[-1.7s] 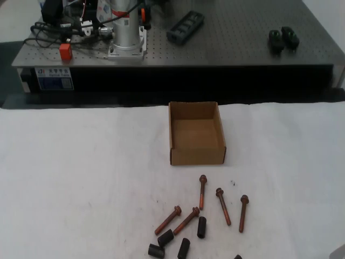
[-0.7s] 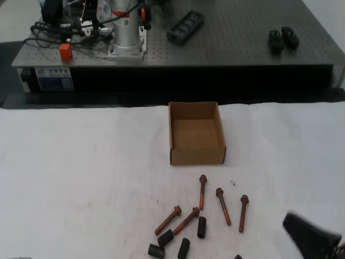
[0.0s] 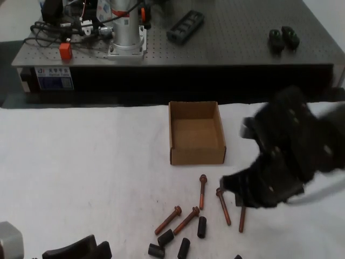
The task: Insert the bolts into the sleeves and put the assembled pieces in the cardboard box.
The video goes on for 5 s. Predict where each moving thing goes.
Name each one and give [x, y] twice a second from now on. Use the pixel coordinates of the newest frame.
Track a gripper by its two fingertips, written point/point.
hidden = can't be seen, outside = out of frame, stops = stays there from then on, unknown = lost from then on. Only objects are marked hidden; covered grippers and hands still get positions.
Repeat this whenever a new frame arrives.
copper bolt: [243, 213] [243, 213] [244, 213] [264, 210] [297, 210] [310, 217] [295, 202] [250, 118] [237, 114] [233, 134] [224, 136]
black sleeve: [184, 249] [184, 249] [184, 249] [184, 249] [184, 249] [184, 249] [186, 244] [212, 191] [220, 174] [223, 170] [219, 153]
left gripper: [93, 239]/[108, 246] [93, 239]/[108, 246] [98, 239]/[113, 246] [126, 232]/[143, 238] [162, 229]/[180, 231] [176, 247]/[190, 252] [182, 246]/[192, 250] [212, 192]/[219, 198] [222, 175]/[228, 182] [226, 170]/[232, 177] [219, 153]/[226, 158]
right gripper: [238, 203]/[256, 206] [238, 212]/[252, 213] [239, 215]/[250, 214] [259, 209]/[267, 208] [291, 207]/[301, 207] [304, 214]/[316, 216] [290, 199]/[299, 198] [244, 117]/[249, 107] [229, 116]/[233, 104] [223, 139]/[226, 126] [245, 164]/[248, 152]

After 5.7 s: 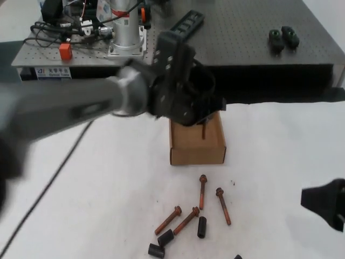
copper bolt: [205, 124] [213, 137] [215, 140] [215, 140] hidden [215, 140] [215, 140] hidden hidden hidden hidden
copper bolt: [223, 206] [223, 206] [223, 206] [227, 206] [277, 204] [330, 229] [341, 236] [312, 180] [270, 103] [250, 90] [247, 101]
black sleeve: [205, 117] [213, 134] [215, 137] [215, 137] hidden [215, 137] [215, 137] hidden hidden hidden hidden
black sleeve: [238, 258] [238, 258] [238, 258] [238, 258] [238, 258] hidden hidden hidden [245, 133] [243, 136] [241, 133]
left gripper: [201, 116]/[210, 118] [198, 125]/[214, 126] [171, 92]/[189, 95] [148, 104]/[166, 107] [191, 198]/[205, 203] [222, 251]/[238, 252] [229, 258]/[242, 258] [229, 200]/[238, 204] [241, 142]/[247, 149] [246, 132]/[252, 138] [243, 128]/[249, 134]
right gripper: [302, 202]/[304, 192] [291, 220]/[309, 226] [242, 209]/[257, 210] [223, 207]/[232, 203] [272, 203]/[281, 202] [324, 229]/[332, 227] [333, 238]/[342, 235] [305, 182]/[311, 176] [264, 105]/[268, 94] [244, 93]/[248, 80] [240, 105]/[244, 92]

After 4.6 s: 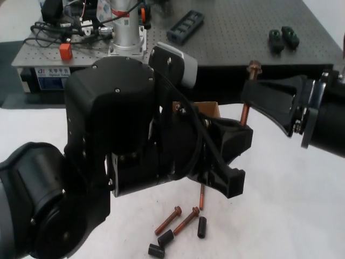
copper bolt: [249, 94] [246, 103] [207, 104] [206, 120] [208, 133] [204, 140] [203, 141] [203, 141] [203, 141] [203, 141] hidden
copper bolt: [202, 192] [202, 192] [202, 192] [202, 192] [202, 192] [202, 192] [202, 192] [219, 191] [247, 191] [275, 191] [293, 219]
black sleeve: [242, 137] [240, 132] [208, 97] [207, 114] [208, 127] [203, 138] [201, 140] [201, 140] [201, 140] [201, 140] hidden
left gripper: [245, 132]/[251, 139] [243, 127]/[249, 133] [207, 94]/[215, 99] [203, 114]/[211, 116] [203, 128]/[212, 129] [192, 125]/[209, 125] [161, 71]/[178, 72] [152, 88]/[168, 90] [161, 160]/[177, 163] [170, 231]/[185, 235] [188, 229]/[203, 235]
right gripper: [242, 98]/[247, 85] [239, 107]/[244, 94] [280, 112]/[284, 97] [299, 206]/[301, 193] [278, 222]/[296, 227] [247, 202]/[266, 208] [210, 183]/[228, 184] [212, 180]/[228, 179] [241, 186]/[254, 185] [271, 192]/[280, 190] [288, 222]/[297, 220]

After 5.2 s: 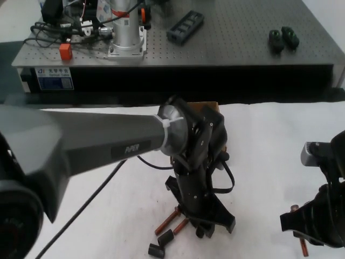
copper bolt: [300, 230] [298, 225] [264, 107] [247, 102] [243, 113] [225, 128] [200, 121] [189, 132] [186, 136] stops
black sleeve: [202, 227] [202, 226] [233, 164] [240, 149] [240, 142] [226, 121] [201, 113] [190, 129] [186, 134] stops
left gripper: [195, 228]/[210, 235] [197, 230]/[207, 233] [233, 162]/[241, 168] [241, 148]/[248, 155] [241, 140]/[247, 146] [226, 118]/[233, 124] [196, 115]/[205, 116] [186, 124]/[198, 125] [155, 97]/[171, 100] [117, 98]/[133, 108] [91, 123]/[107, 142]
right gripper: [295, 234]/[303, 231] [293, 229]/[301, 227] [258, 111]/[263, 101] [241, 105]/[246, 94] [241, 113]/[245, 101] [252, 126]/[256, 112] [300, 168]/[303, 156] [303, 187]/[320, 193] [248, 203]/[272, 211] [201, 212]/[221, 215] [182, 218]/[198, 223]

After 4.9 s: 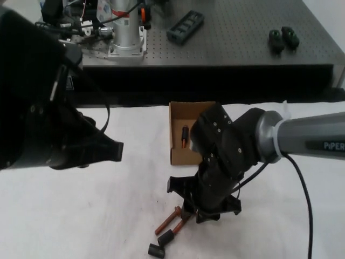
copper bolt: [186, 220] [184, 219] [185, 213] [185, 212] [189, 213] [196, 215] [235, 219] [285, 242] [296, 243] [301, 242] [300, 241]
left gripper: [92, 122]/[107, 141] [91, 127]/[106, 147] [90, 128]/[105, 148] [90, 128]/[105, 148] [91, 129]/[106, 149] [93, 131]/[108, 151] [105, 148]/[121, 162] [127, 187]/[143, 184] [150, 218]/[166, 220] [159, 233]/[173, 240] [160, 237]/[171, 243]
right gripper: [183, 216]/[199, 221] [177, 226]/[191, 228] [201, 216]/[207, 217] [197, 211]/[206, 212] [188, 211]/[199, 212] [193, 212]/[202, 213] [231, 216]/[239, 215] [280, 240]/[288, 237] [292, 242]/[300, 241] [296, 240]/[305, 240] [296, 239]/[305, 239]

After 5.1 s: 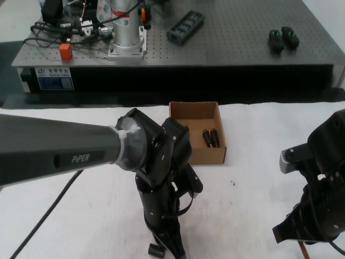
copper bolt: [300, 241] [269, 165] [247, 131] [227, 107] [214, 99] [203, 95] [195, 105] [194, 137] [194, 137] hidden hidden
black sleeve: [165, 238] [193, 165] [206, 148] [216, 146] [211, 126] [202, 101] [196, 100] [194, 135] [194, 134] hidden hidden
left gripper: [161, 237]/[171, 243] [189, 161]/[198, 167] [205, 144]/[212, 151] [217, 142]/[223, 149] [210, 123]/[217, 128] [199, 100]/[207, 103] [190, 98]/[201, 100] [185, 128]/[199, 129] [169, 135]/[183, 140] [163, 190]/[175, 200] [166, 212]/[177, 221]
right gripper: [296, 239]/[305, 238] [264, 162]/[270, 154] [242, 128]/[246, 117] [222, 105]/[226, 92] [244, 115]/[248, 102] [276, 134]/[280, 121] [296, 153]/[299, 139] [298, 170]/[301, 157] stops

